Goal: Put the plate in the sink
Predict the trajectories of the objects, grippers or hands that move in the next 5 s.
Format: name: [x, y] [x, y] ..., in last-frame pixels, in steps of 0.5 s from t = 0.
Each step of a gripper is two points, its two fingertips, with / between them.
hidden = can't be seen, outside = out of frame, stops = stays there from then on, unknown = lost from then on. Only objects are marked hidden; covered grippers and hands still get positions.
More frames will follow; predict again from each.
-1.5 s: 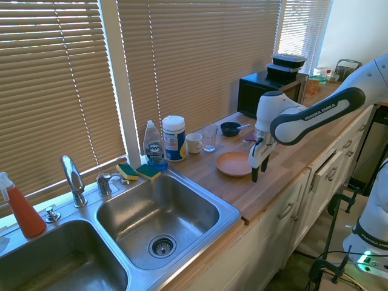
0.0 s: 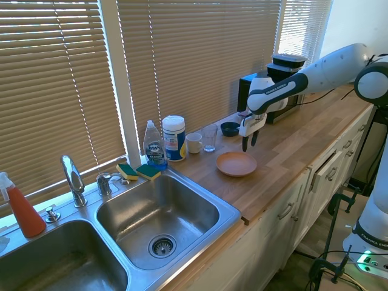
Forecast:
orange plate: [236, 164] [236, 164] [236, 164] [235, 165] [233, 167] [234, 168] [228, 168] [213, 163] [202, 167] [175, 190] [165, 210]
gripper: [251, 147]/[243, 152] [246, 156]/[240, 161] [244, 159]/[239, 163] [244, 160]/[238, 164] [243, 162]/[240, 164] [242, 163]/[241, 163] [237, 161]/[237, 161] [224, 157]/[224, 157] [214, 161]/[214, 161] [185, 181]/[185, 181] [171, 212]/[171, 212]

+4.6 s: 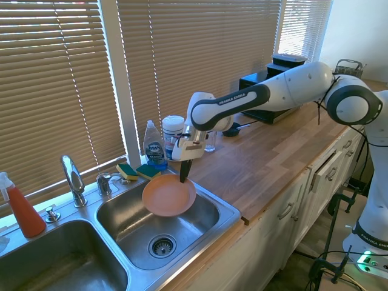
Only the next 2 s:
orange plate: [169, 195] [164, 213] [158, 231] [155, 246] [158, 250]
gripper: [180, 187]/[180, 187] [170, 218]/[170, 218] [167, 228]/[167, 228] [167, 230]/[167, 230] [168, 227]/[164, 231]

